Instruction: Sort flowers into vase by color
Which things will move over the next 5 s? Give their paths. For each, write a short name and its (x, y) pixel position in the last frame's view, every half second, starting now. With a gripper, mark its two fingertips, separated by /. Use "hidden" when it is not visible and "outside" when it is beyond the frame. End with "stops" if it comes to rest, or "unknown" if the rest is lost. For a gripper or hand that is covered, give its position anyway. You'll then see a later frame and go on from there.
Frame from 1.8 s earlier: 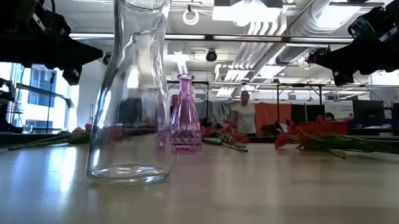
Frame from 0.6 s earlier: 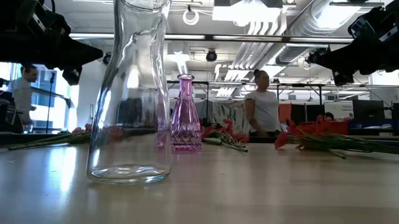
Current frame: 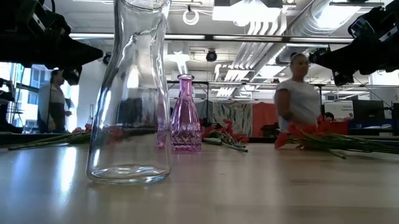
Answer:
robot's left gripper: (103, 57)/(103, 57) (103, 57)/(103, 57) (107, 37)/(107, 37) outside (106, 66)/(114, 64) (101, 107)/(112, 108) (107, 128)/(118, 129) (101, 126)/(112, 129) (105, 126)/(113, 128) (100, 133)/(106, 135) (106, 130)/(108, 131)

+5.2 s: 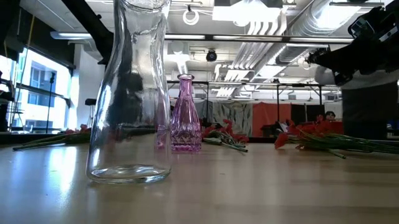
bunch of red flowers: (79, 137) (80, 137) (80, 137) (101, 134) (101, 136) (101, 136) (101, 136) (101, 136) (99, 135) (99, 135) (103, 134)
robot's left gripper: (106, 129)/(109, 130) (103, 134)/(108, 135) (108, 131)/(109, 131) (125, 105)/(126, 105) (125, 105)/(126, 105) (109, 116)/(114, 117) (108, 126)/(113, 127) (108, 130)/(110, 131) (108, 127)/(109, 127) (113, 127)/(114, 127) (123, 120)/(125, 120)

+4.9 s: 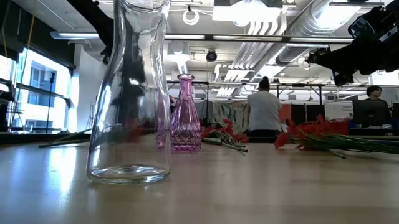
black artificial rose: hidden hidden hidden hidden hidden hidden (144, 6) (185, 17) (192, 22) (188, 25) (190, 34)
robot's left gripper: (123, 121)/(124, 121) (111, 122)/(114, 122) (134, 112)/(136, 111) (145, 130)/(147, 131) (137, 146)/(139, 148) (149, 123)/(149, 123) outside outside outside outside outside

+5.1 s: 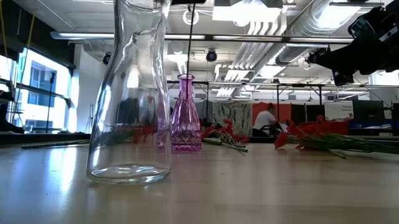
black artificial rose: (190, 36) (187, 45) (183, 47) (175, 49) (171, 50) stops
robot's left gripper: (205, 5)/(205, 5) (199, 27)/(199, 27) (187, 33)/(192, 26) (158, 13)/outside outside outside (150, 18)/(160, 5) (126, 25)/(135, 15) (127, 44)/(135, 31) (128, 36)/(136, 21) (128, 36)/(136, 21)
robot's right gripper: (316, 61)/(316, 61) (316, 61)/(316, 61) (316, 61)/(316, 61) (316, 61)/(316, 61) (315, 61)/(315, 61) outside (245, 26)/(245, 26) (230, 38)/(230, 38) (238, 77)/(238, 77) (216, 100)/(218, 102) (210, 127)/(221, 130)

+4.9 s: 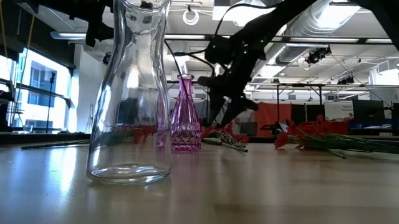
black artificial rose: (219, 142) (219, 142) (219, 142) (219, 142) (220, 142) (221, 142) (221, 142) (212, 116) (193, 28) (204, 16) (201, 10)
robot's left gripper: (128, 36)/(136, 21) (128, 37)/(136, 22) (128, 38)/(136, 23) (128, 37)/(136, 23) (128, 37)/(136, 23) (128, 37)/(136, 23) (128, 37)/(136, 23) (127, 28)/(133, 12) (116, 5)/outside (116, 8)/outside (113, 11)/outside
robot's right gripper: (210, 122)/(220, 126) (213, 139)/(224, 140) (216, 144)/(227, 145) (219, 147)/(229, 148) (220, 147)/(227, 148) (216, 147)/(225, 148) (216, 146)/(224, 147) (207, 115)/(207, 115) (186, 9)/(186, 10) outside outside

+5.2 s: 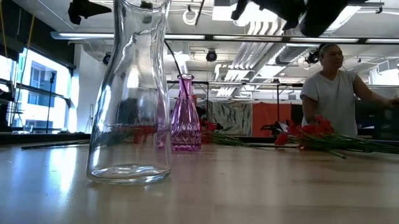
black artificial rose: (200, 7) (190, 17) (184, 24) (187, 34) (189, 43) (193, 49) (196, 51) stops
robot's left gripper: (113, 11)/outside (114, 12)/outside (114, 13)/outside (115, 15)/outside (117, 18)/(125, 3) (117, 18)/(125, 3) (117, 18)/(125, 3) (117, 17)/(125, 2) (123, 11)/outside stops
robot's right gripper: outside outside outside (183, 13)/(183, 13) (182, 17)/(184, 23) (200, 33)/(202, 45) (252, 46)/(252, 63) (330, 105)/(352, 117) (323, 132)/(351, 139) (345, 117)/(363, 122) (367, 131)/(381, 135)

